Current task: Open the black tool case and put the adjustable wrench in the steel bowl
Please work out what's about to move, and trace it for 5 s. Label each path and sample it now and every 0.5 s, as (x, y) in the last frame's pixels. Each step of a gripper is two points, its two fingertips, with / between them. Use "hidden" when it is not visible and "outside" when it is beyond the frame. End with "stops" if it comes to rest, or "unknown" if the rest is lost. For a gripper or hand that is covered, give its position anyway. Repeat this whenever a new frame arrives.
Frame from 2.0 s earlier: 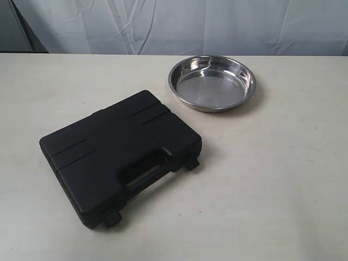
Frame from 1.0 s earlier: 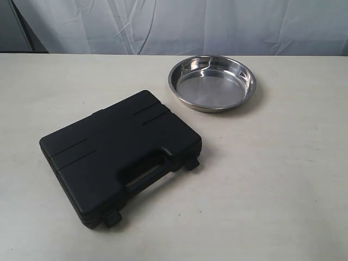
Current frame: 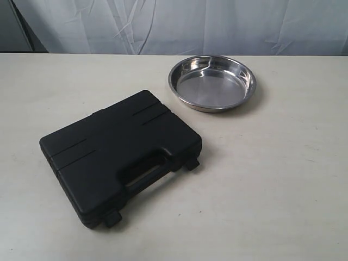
black tool case: (121, 157) (121, 157) (121, 157) (121, 157) (121, 157) (121, 157) (121, 157) (121, 157) (122, 158) (125, 160) (130, 160)
robot's right gripper: outside outside outside (245, 24)/(245, 24) (270, 2)/(270, 2) (185, 102)/(185, 102) (150, 174)/(155, 154) (145, 190)/(148, 168) (152, 192)/(153, 173) (148, 195)/(150, 177) (146, 191)/(148, 175)

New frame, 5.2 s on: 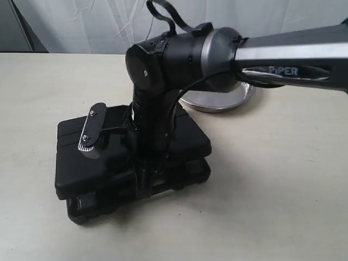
black tool case: (132, 160) (129, 173) (113, 182) (100, 162) (96, 137) (96, 169) (88, 156) (88, 160) (87, 161) (95, 157) (100, 151)
adjustable wrench with black handle: hidden (145, 172) (133, 190) (120, 177) (113, 136) (113, 194) (102, 177) (99, 188) (98, 196) (101, 196) (97, 190)
robot's right gripper: (142, 182)/(144, 166) (131, 142)/(133, 131) (100, 158)/(101, 145) (80, 92)/(81, 83) (84, 114)/(85, 105) (81, 97)/(83, 89) (72, 84)/(74, 76) (65, 83)/(69, 75) (60, 71)/(64, 62) (83, 67)/(88, 61) (112, 55)/(117, 50)

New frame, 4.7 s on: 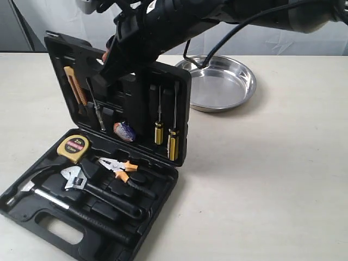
black tool case: (101, 153) (99, 150) (97, 147) (95, 148) (90, 159) (90, 173) (93, 182) stops
adjustable wrench with black handle: (103, 194) (94, 187) (88, 182) (80, 183) (56, 195) (38, 213) (36, 216) stops
robot's right gripper: (106, 59)/(112, 54) (107, 55)/(114, 51) (115, 56)/(121, 53) (120, 61)/(126, 57) (129, 65)/(136, 60) (150, 95)/(157, 90) (160, 105)/(172, 93) (124, 109)/(126, 108) (61, 184)/(61, 184) (35, 169)/(35, 169) (57, 201)/(57, 201)

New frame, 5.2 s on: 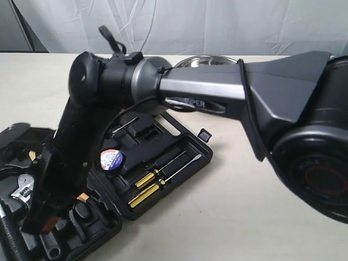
black tool case: (94, 184) (94, 184) (94, 184) (94, 184) (94, 184) (94, 184) (92, 183) (97, 181) (99, 179) (99, 180) (98, 181)
adjustable wrench with black handle: (36, 216) (36, 216) (36, 216) (36, 216) (36, 216) (36, 216) (36, 216) (44, 210) (52, 202) (54, 202) (53, 206)
robot's right gripper: (37, 230)/(37, 230) outside outside (62, 198)/(62, 198) (28, 208)/(28, 208) (20, 216)/(43, 199) (28, 217)/(43, 208) (34, 205)/(40, 201) (39, 197)/(41, 194) (49, 201)/(50, 201) (42, 209)/(61, 191)

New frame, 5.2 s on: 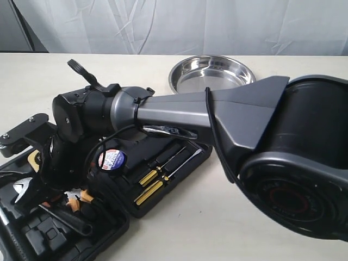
adjustable wrench with black handle: (53, 207) (53, 208) (52, 209) (55, 207) (58, 205) (59, 204) (59, 205) (62, 205) (67, 204) (71, 203) (73, 201)
robot's right gripper: (42, 212)/(63, 192) (44, 225)/(63, 204) (51, 226)/(62, 213) (41, 211)/(52, 197) (51, 169)/(51, 169) (29, 224)/(45, 194) (45, 221)/(56, 198) (51, 213)/(57, 199) (38, 185)/(39, 183) (43, 202)/(50, 187) (53, 212)/(65, 189)

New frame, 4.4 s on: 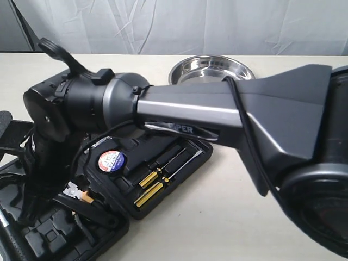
black tool case: (98, 183) (98, 183) (99, 183) (103, 178) stops
adjustable wrench with black handle: (71, 203) (72, 202) (74, 200) (70, 182) (155, 101) (207, 78) (219, 83) (216, 88) stops
robot's right gripper: (42, 191)/(44, 188) (51, 213)/(63, 189) (56, 209)/(66, 191) (48, 189)/(56, 174) (131, 98)/(140, 89) (212, 42)/(221, 37) (214, 73)/(222, 69) (206, 58)/(217, 55) outside (255, 7)/(255, 7) (310, 110)/(311, 110)

